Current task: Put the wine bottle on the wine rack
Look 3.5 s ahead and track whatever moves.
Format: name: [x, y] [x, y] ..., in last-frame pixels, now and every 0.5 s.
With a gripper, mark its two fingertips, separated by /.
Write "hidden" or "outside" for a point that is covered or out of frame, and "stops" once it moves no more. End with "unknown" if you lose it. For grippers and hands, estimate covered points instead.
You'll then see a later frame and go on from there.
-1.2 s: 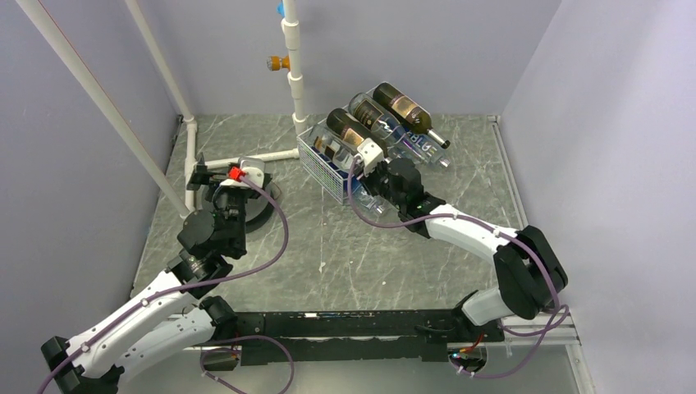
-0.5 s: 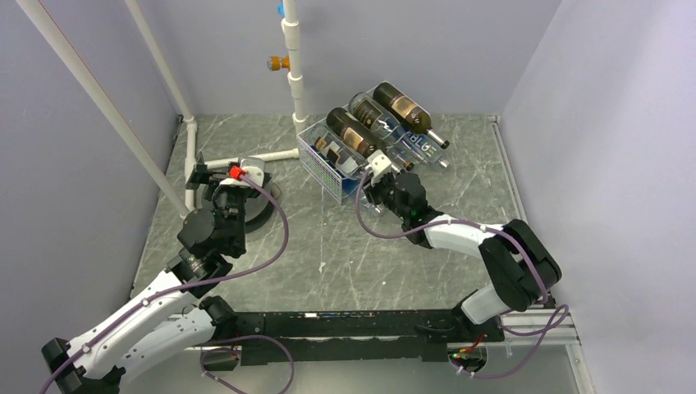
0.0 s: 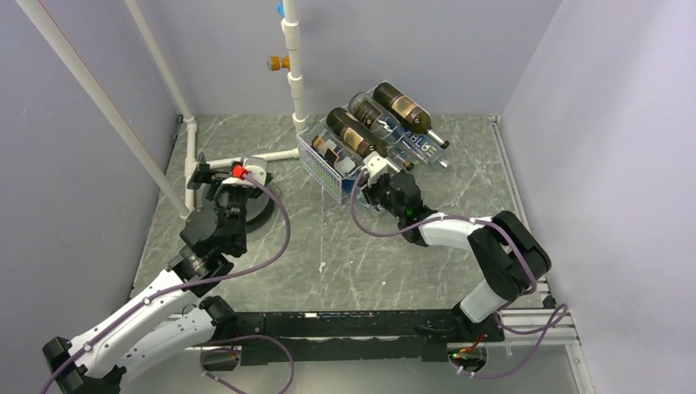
robot's left gripper: [203, 152]/[245, 159] [203, 152]/[245, 159] [204, 153]/[245, 159] [198, 154]/[243, 159] [190, 164]/[232, 165] [113, 168]/[148, 169] stops
robot's right gripper: [357, 182]/[364, 176] [353, 186]/[370, 171] [360, 185]/[386, 165] [392, 155]/[428, 145] [433, 150]/[473, 143] [487, 145]/[532, 142] [494, 145]/[540, 144] [498, 146]/[544, 145]

